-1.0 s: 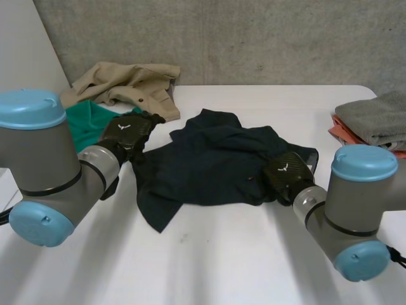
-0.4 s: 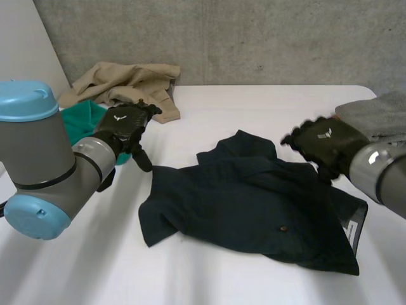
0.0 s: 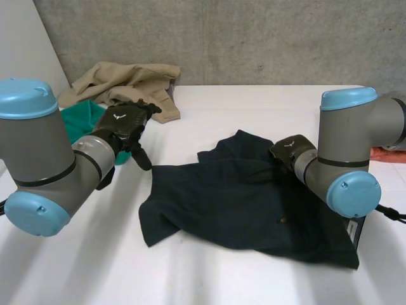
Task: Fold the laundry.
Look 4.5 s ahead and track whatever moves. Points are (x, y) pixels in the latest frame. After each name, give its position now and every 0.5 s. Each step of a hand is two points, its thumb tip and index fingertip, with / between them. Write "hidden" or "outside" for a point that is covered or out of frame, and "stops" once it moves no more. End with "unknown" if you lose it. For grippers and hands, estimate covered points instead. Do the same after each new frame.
dark navy shorts: (253, 202) (259, 184) (247, 19) (213, 117) (211, 187) (209, 204) (204, 208) (199, 213) (202, 212) (205, 211)
left gloved robot hand: (148, 168)/(159, 111) (169, 186)/(183, 151) outside (145, 172)/(141, 154) (141, 231)/(145, 217) (138, 221)/(142, 208) (137, 191)/(138, 177) (136, 160)/(134, 146) (144, 207)/(146, 194) (152, 254)/(157, 241)
right gloved robot hand: (283, 172)/(272, 155) (288, 123)/(276, 110) outside (258, 168)/(249, 152) (283, 216)/(273, 203) (286, 232)/(275, 219) (282, 238)/(271, 224) (278, 243)/(267, 229) (287, 240)/(276, 226) (296, 238)/(286, 223)

